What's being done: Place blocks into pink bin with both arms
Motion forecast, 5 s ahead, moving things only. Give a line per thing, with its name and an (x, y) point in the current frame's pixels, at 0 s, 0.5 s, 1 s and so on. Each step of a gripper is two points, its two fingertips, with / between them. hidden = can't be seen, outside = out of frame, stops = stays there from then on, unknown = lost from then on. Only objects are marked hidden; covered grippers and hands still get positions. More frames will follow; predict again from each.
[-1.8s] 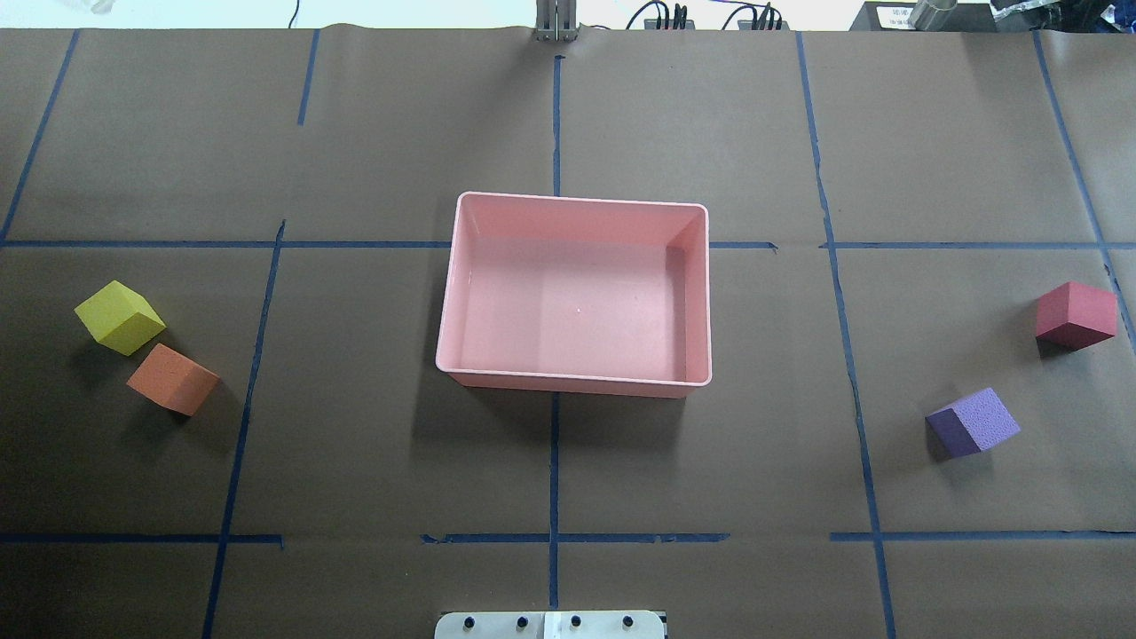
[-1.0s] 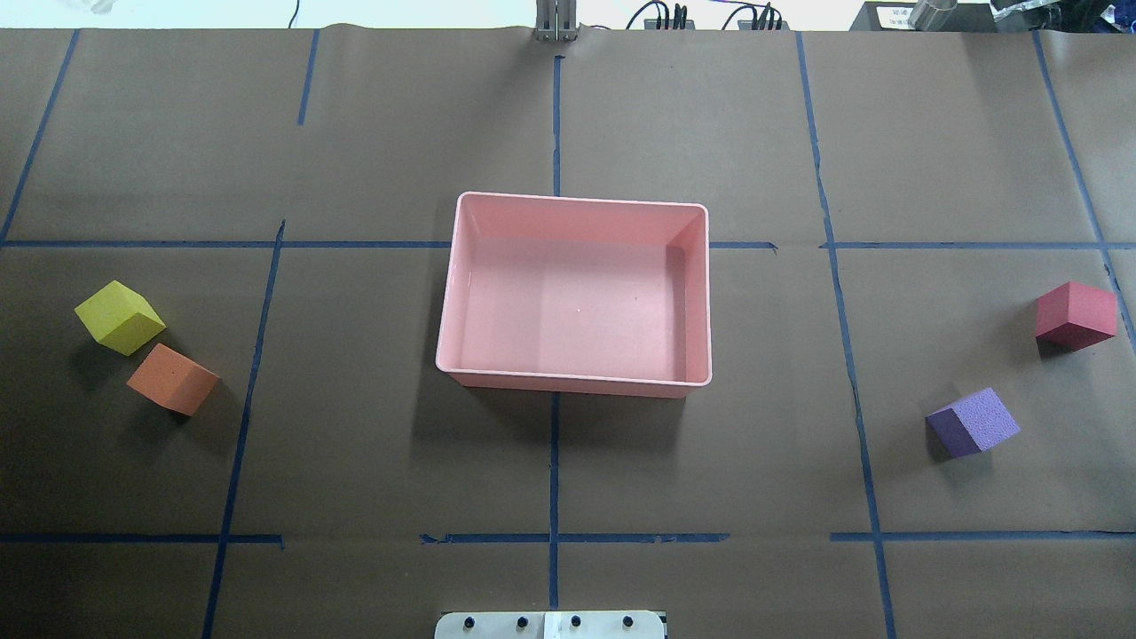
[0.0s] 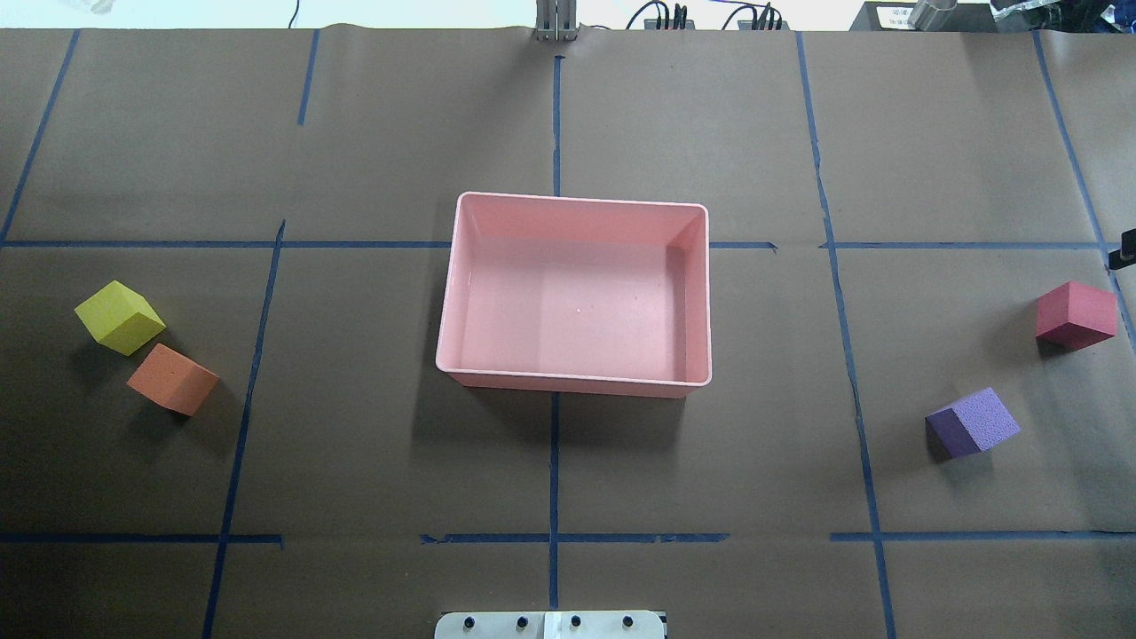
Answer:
red block: (1076, 316) (1076, 316) (1083, 321) (1087, 328) (1057, 303) (1009, 262) (961, 220) (807, 204) (650, 238) (619, 269) (602, 291)
robot's right gripper: (1113, 262)/outside (1071, 276)/outside (1071, 305)/outside (1059, 310)/(1127, 321) (1055, 322)/(1109, 328) (1043, 304)/(1086, 305) (936, 215)/(984, 215) (773, 195)/(825, 196) (619, 223)/(674, 228) (603, 214)/(684, 220) (711, 144)/(795, 143)

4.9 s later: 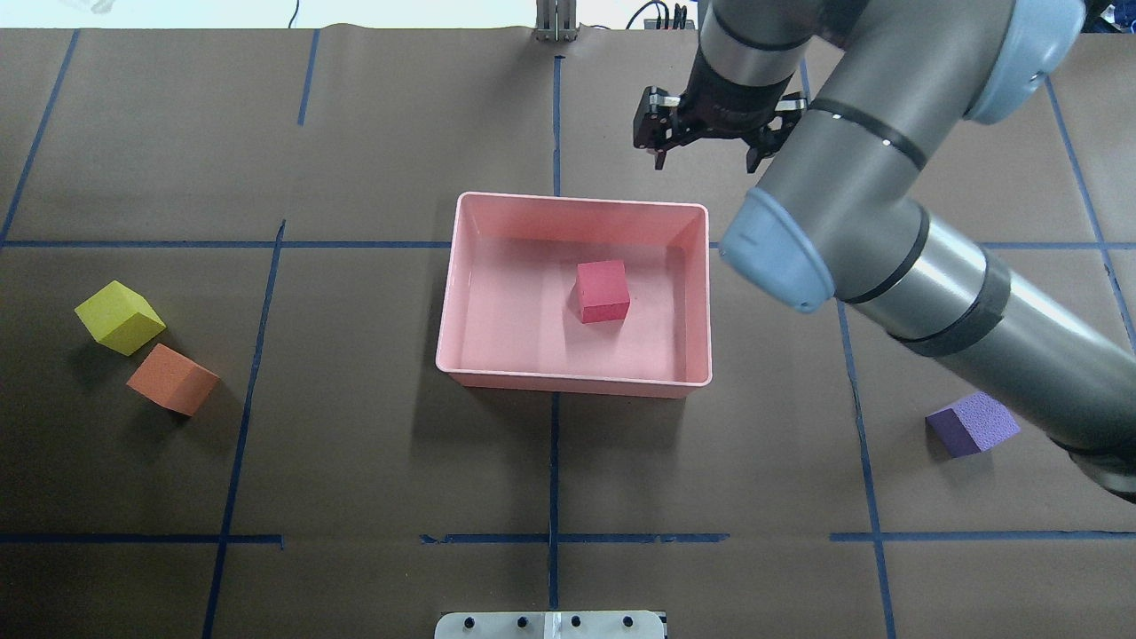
yellow block: (119, 316) (119, 316) (119, 316) (119, 316) (123, 318) (134, 321) (138, 286) (167, 208) (284, 181) (417, 250) (501, 329)
robot's left gripper: outside outside (11, 251)/(52, 289) (45, 275)/(83, 312) (81, 308)/(116, 345) (112, 317)/(145, 353) (127, 296)/(150, 320) (149, 202)/(179, 223) (257, 160)/(298, 170) (420, 230)/(475, 235) (452, 256)/(533, 255)
robot's right gripper: (670, 162)/(753, 164) (863, 124)/(944, 112) (1007, 132)/(1082, 111) (1028, 145)/(1103, 123) (1030, 147)/(1105, 125) (1033, 151)/(1108, 130) (1035, 154)/(1110, 132) (1064, 173)/(1134, 147) (1110, 211)/outside (1111, 225)/outside (1069, 247)/(1134, 222)

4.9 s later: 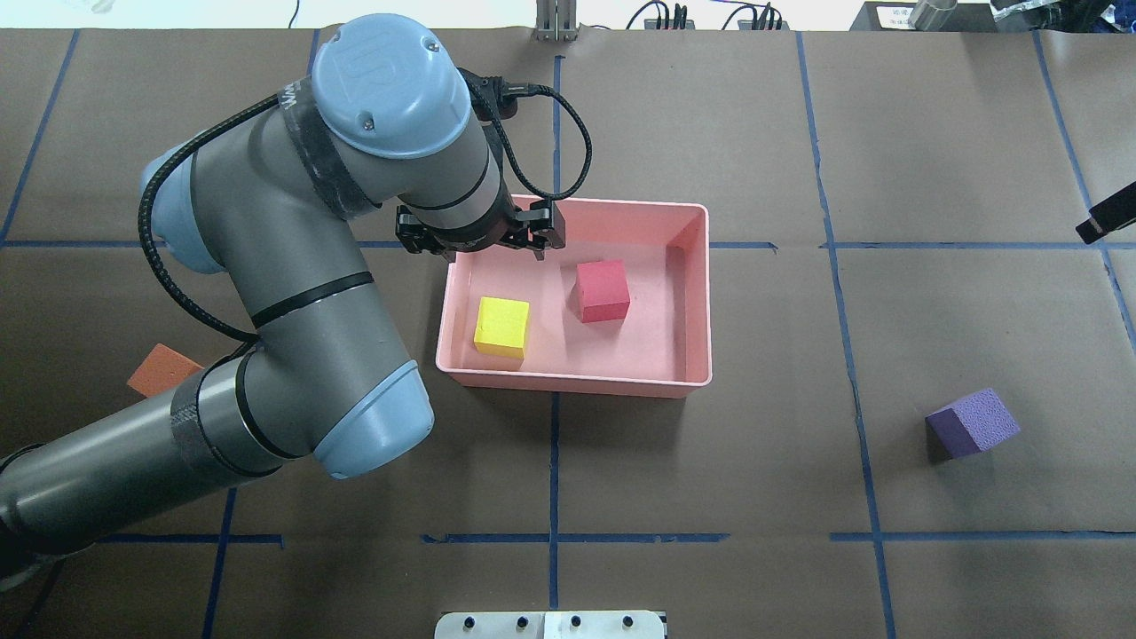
purple block: (973, 422) (973, 422) (973, 422) (969, 418) (958, 405) (947, 391) (907, 362) (795, 295) (686, 269) (649, 324) (635, 348)
robot's left gripper: (455, 254)/(535, 252) (435, 259)/(514, 261) (427, 260)/(505, 264) (420, 264)/(498, 267) (420, 263)/(499, 267) (418, 257)/(498, 261) (342, 244)/(418, 263) (209, 246)/(274, 285) (108, 282)/(163, 326) (89, 289)/(142, 333) (88, 296)/(142, 338)
robot's right gripper: (1087, 236)/outside (1008, 304)/(1073, 281) (970, 380)/(1032, 357) (964, 420)/(1024, 396) (957, 435)/(1015, 411) (950, 428)/(988, 411) (895, 371)/(937, 363) (774, 294)/(824, 295) (663, 260)/(717, 269) (615, 267)/(686, 281) (665, 233)/(748, 241)

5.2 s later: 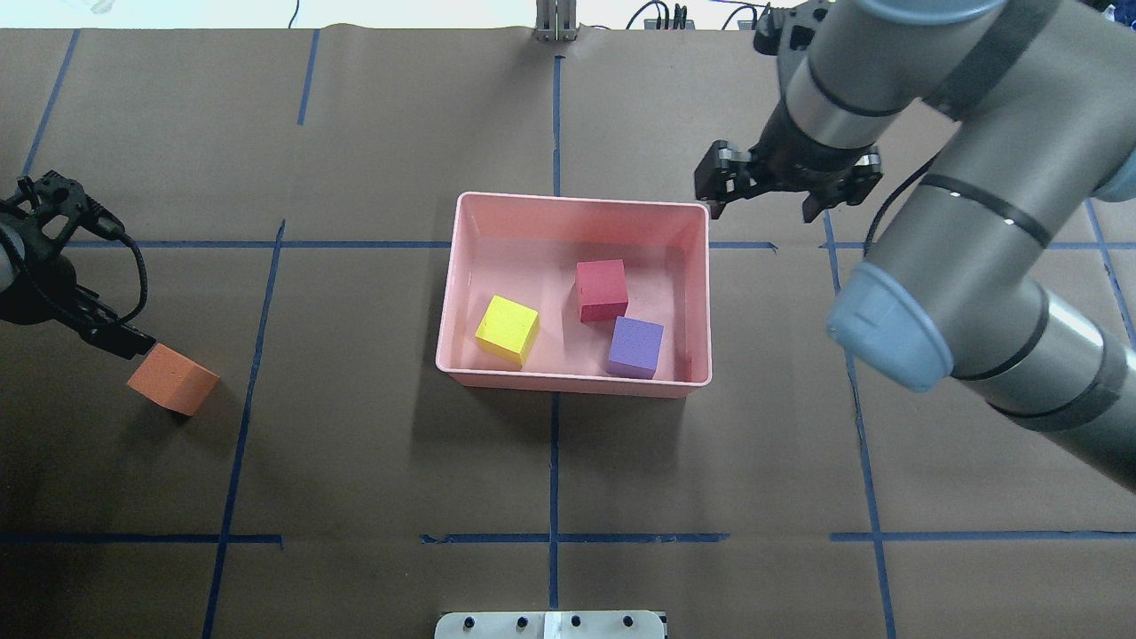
orange block: (172, 380) (172, 380) (173, 380) (176, 379) (184, 377) (271, 336) (405, 273) (517, 255) (549, 256) stops
robot's left gripper: (94, 303)/(147, 345) (140, 327)/(194, 361) (156, 344)/(208, 375) (160, 365)/(210, 395) (180, 380)/(212, 399) (234, 331)/(272, 347) (369, 271)/(417, 279) (501, 237)/(557, 240) (434, 232)/(511, 241) (229, 182)/(299, 210) outside/(17, 182)
robot's right gripper: (713, 214)/(797, 216) (807, 197)/(890, 193) (818, 200)/(901, 195) (822, 203)/(905, 198) (832, 203)/(915, 197) (920, 206)/(999, 188) (1059, 244)/(1130, 216) outside outside outside outside

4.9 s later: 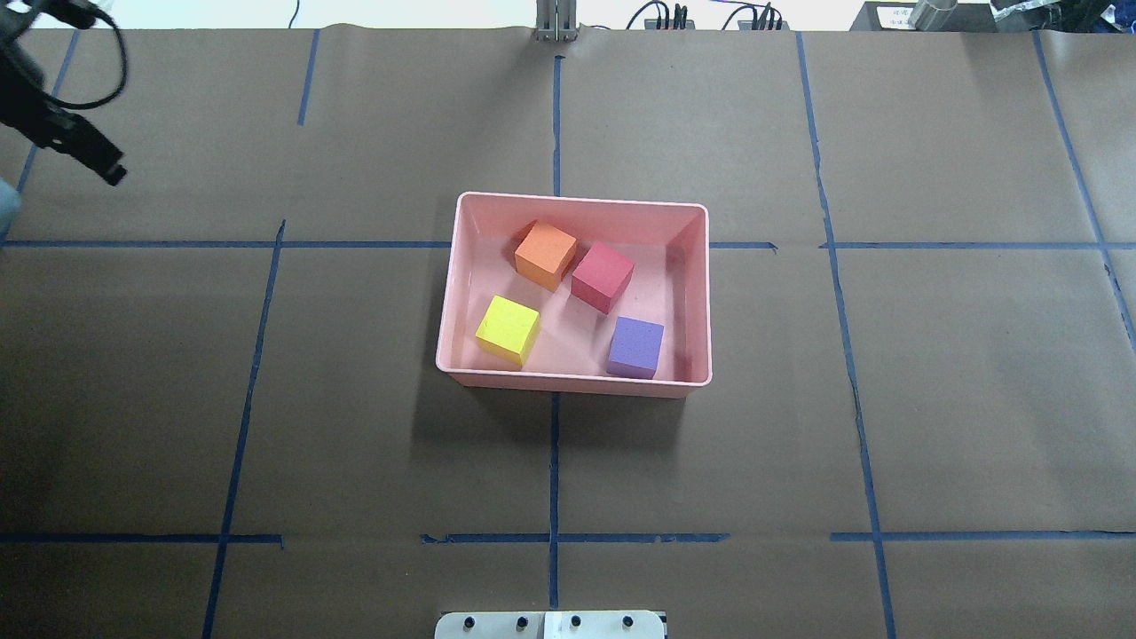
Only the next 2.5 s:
robot's left gripper: (35, 146)/(101, 180) outside outside outside stops

